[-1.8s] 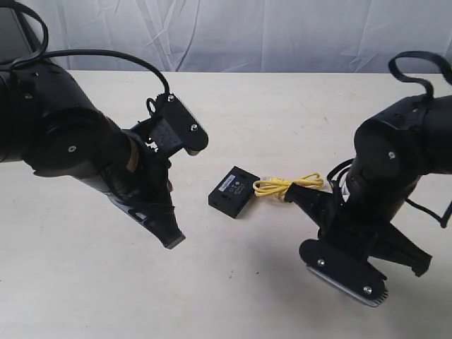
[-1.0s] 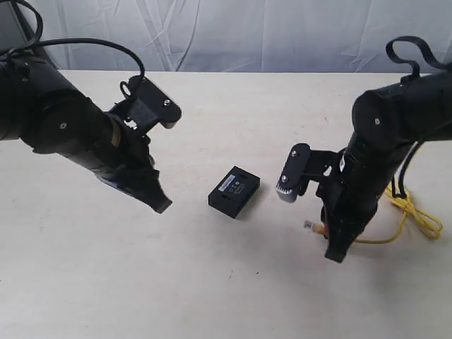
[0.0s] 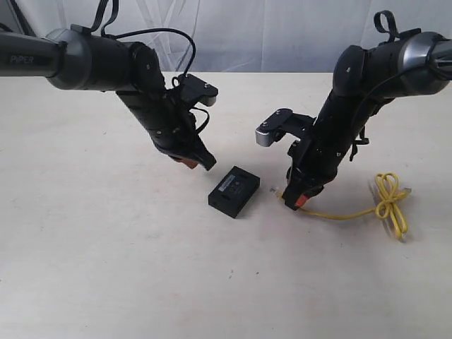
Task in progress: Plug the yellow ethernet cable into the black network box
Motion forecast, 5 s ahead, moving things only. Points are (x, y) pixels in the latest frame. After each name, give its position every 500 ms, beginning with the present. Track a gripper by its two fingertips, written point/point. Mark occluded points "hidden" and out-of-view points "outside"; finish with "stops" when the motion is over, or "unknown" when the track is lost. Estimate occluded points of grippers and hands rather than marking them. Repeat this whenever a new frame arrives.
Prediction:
yellow ethernet cable: (367, 208) (363, 209) (358, 209) (355, 210) (355, 210) (355, 210) (355, 210) (356, 209) (359, 207) (359, 206) (355, 206)
robot's left gripper: (196, 164)/(196, 164) (198, 170)/(198, 170) (199, 171)/(199, 171) (199, 171)/(199, 171) (199, 171)/(199, 171) (199, 170)/(199, 170) (199, 170)/(199, 170) (199, 170)/(199, 170) (199, 169)/(200, 169) (197, 169)/(197, 169) (213, 177)/(213, 177)
robot's right gripper: (290, 209)/(292, 206) (281, 211)/(284, 207) (278, 216)/(281, 212) (273, 221)/(288, 199) (279, 195)/(293, 181) (271, 215)/(280, 197) (272, 215)/(281, 197) (276, 216)/(278, 212) (295, 220)/(298, 216) (285, 211)/(288, 207) (278, 206)/(281, 203)

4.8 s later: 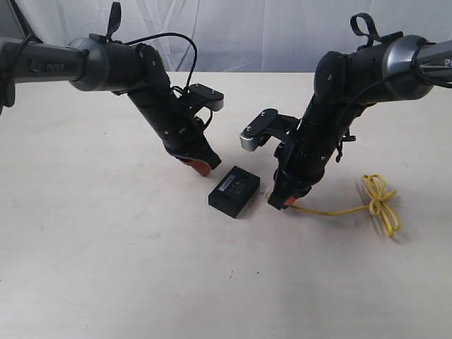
yellow ethernet cable: (356, 206) (353, 206) (351, 206) (347, 208) (345, 211) (345, 211) (346, 210) (344, 209) (342, 208) (338, 208) (337, 207)
black network box: (234, 191) (235, 191) (236, 191) (236, 191) (234, 192) (234, 192) (235, 191) (236, 190) (236, 188) (232, 184) (232, 182)
robot's left gripper: (206, 174)/(206, 174) (219, 185)/(219, 185) (220, 190)/(220, 190) (220, 190)/(220, 190) (220, 190)/(220, 190) (220, 190)/(220, 190) (220, 189)/(220, 189) (220, 189)/(220, 189) (220, 188)/(220, 188) (222, 182)/(223, 182) (222, 177)/(222, 177)
robot's right gripper: (279, 207)/(281, 203) (277, 212)/(279, 208) (270, 208)/(272, 204) (270, 209)/(272, 206) (262, 216)/(265, 212) (268, 212)/(271, 209) (270, 209)/(273, 206) (266, 210)/(269, 207) (264, 207)/(266, 203) (257, 204)/(260, 200) (256, 200)/(259, 197)

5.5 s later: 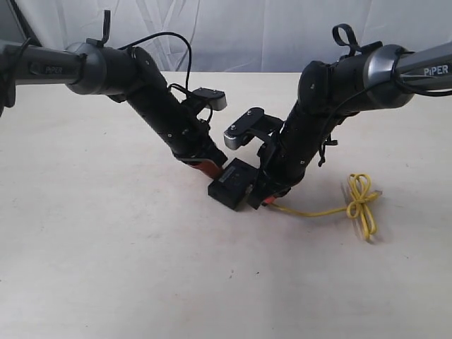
robot's left gripper: (224, 179)/(224, 179) (214, 181)/(214, 181) (177, 145)/(178, 145) (166, 132)/(166, 132) (157, 125)/(157, 125) (131, 112)/(132, 112) (67, 88)/(68, 88) outside outside outside outside
robot's right gripper: (257, 203)/(260, 199) (260, 194)/(263, 190) (262, 195)/(265, 191) (262, 200)/(265, 196) (257, 211)/(272, 188) (281, 173)/(285, 167) (411, 89)/(411, 89) outside outside outside outside

